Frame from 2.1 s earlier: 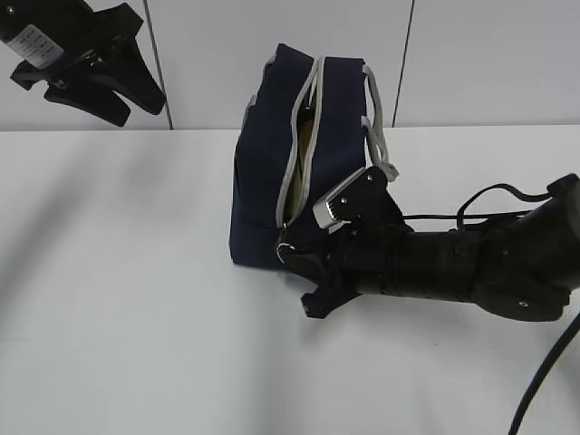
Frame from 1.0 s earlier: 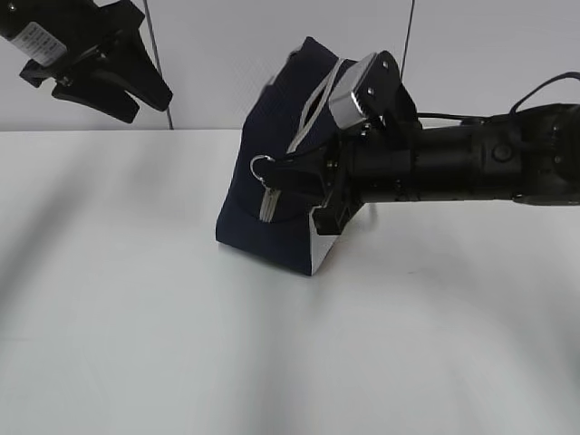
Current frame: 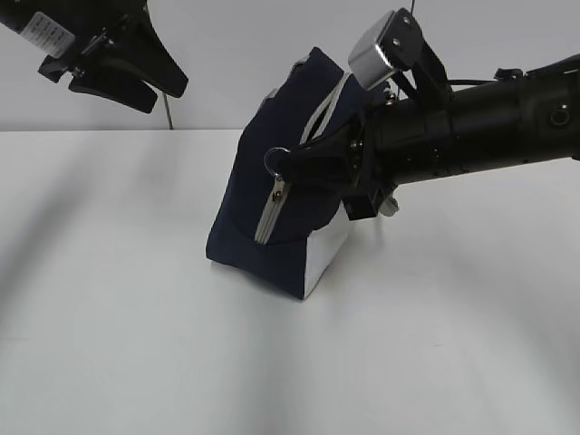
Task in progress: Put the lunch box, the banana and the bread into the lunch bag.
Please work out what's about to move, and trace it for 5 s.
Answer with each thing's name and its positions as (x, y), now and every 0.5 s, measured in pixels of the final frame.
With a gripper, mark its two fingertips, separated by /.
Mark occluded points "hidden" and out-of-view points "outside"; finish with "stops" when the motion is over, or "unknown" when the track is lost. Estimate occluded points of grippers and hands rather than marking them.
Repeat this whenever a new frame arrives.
navy and white lunch bag: (290, 179) (292, 175) (297, 171) (297, 172) (296, 173) (295, 175) (295, 175) (295, 175) (294, 175) (294, 175) (303, 175)
robot's left gripper: (159, 104)/(183, 91) (175, 105)/(198, 95) (185, 105)/(207, 98) (208, 112)/(228, 110) (209, 118)/(226, 120) (220, 102)/(231, 110) (244, 123)/(251, 131) (249, 126)/(256, 135) (256, 135)/(260, 140) (258, 137)/(258, 138) (273, 141)/(274, 141)
robot's right gripper: (285, 164)/(285, 164) (300, 115)/(300, 115) (323, 79)/(323, 79) (325, 74)/(325, 74) (318, 73)/(318, 73) (317, 78)/(317, 78) (316, 80)/(316, 80) (316, 82)/(316, 82) (315, 83)/(315, 83) (311, 78)/(311, 78) (315, 52)/(315, 52)

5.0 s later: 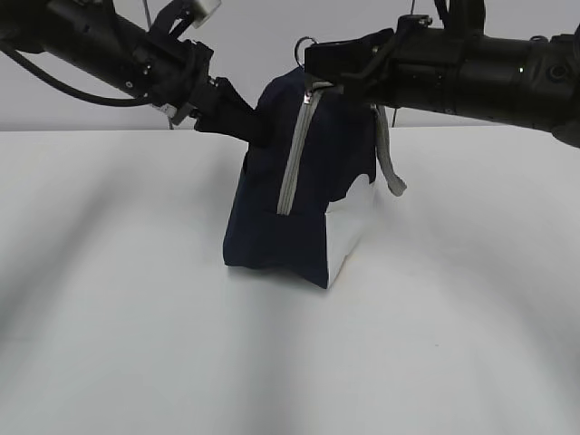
navy and white lunch bag: (303, 175) (305, 177) (307, 178) (310, 179) (314, 177) (313, 177) (312, 176) (311, 178) (310, 179) (309, 181) (309, 184)
robot's left gripper: (272, 140)/(272, 140) (270, 138)/(271, 138) (267, 137)/(267, 137) (281, 139)/(281, 139) (290, 142)/(291, 142) (289, 143)/(290, 143) (289, 143)/(289, 143) (288, 144)/(288, 144) (287, 145)/(288, 145) (286, 147)/(286, 147) (285, 150)/(285, 150)
robot's right gripper: (315, 56)/(315, 56) (323, 52)/(323, 52) (332, 45)/(332, 45) (342, 28)/(342, 28) (342, 15)/(342, 15) (350, 19)/(350, 19) (353, 22)/(353, 22) (350, 22)/(350, 22) (344, 35)/(344, 35) (340, 63)/(340, 63) (336, 73)/(336, 73)

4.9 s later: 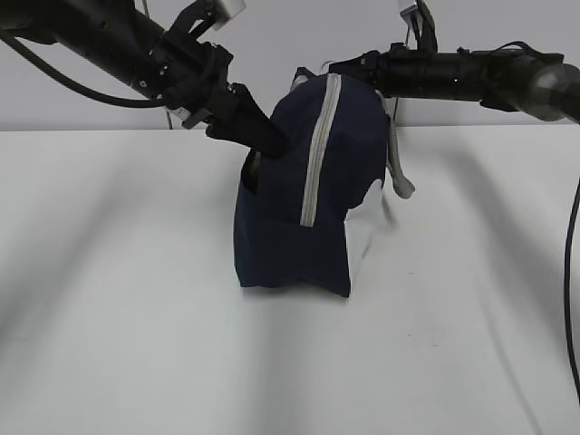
navy and white lunch bag: (308, 183) (312, 188) (314, 190) (314, 190) (314, 191) (311, 194) (314, 190) stops
robot's left gripper: (285, 149)/(286, 149) (278, 135)/(287, 134) (261, 54)/(280, 43) (280, 80)/(302, 63) (296, 86)/(319, 70) (308, 81)/(312, 78) (314, 71)/(315, 71) (322, 74)/(324, 73) (323, 74)/(324, 73) (325, 76)/(326, 75) (311, 70)/(331, 55)
robot's right gripper: (338, 73)/(338, 73) (334, 83)/(334, 83) (330, 88)/(330, 88) (330, 83)/(330, 83) (330, 83)/(330, 83) (331, 76)/(331, 76) (335, 67)/(335, 67) (340, 76)/(340, 76) (339, 96)/(339, 96) (335, 106)/(335, 106) (338, 35)/(356, 47)

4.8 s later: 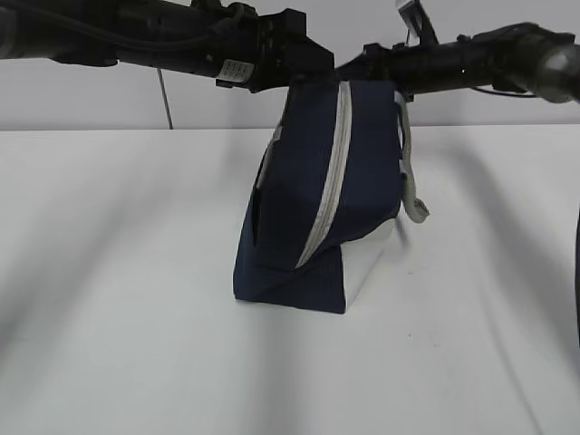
robot's left gripper: (320, 73)/(337, 62) outside outside (18, 21)/(49, 9) outside outside outside stops
robot's right gripper: (335, 74)/(348, 83) outside outside (399, 93)/(441, 76) (420, 186)/(460, 167) (421, 160)/(463, 139) (464, 164)/(511, 141) (503, 162)/(551, 134) (527, 143)/(576, 115) (571, 106)/outside outside

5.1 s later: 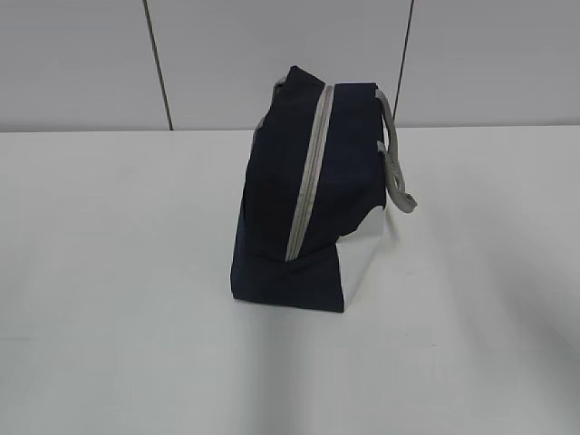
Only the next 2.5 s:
robot's right gripper: (578, 167)/outside (575, 182)/outside outside outside stops

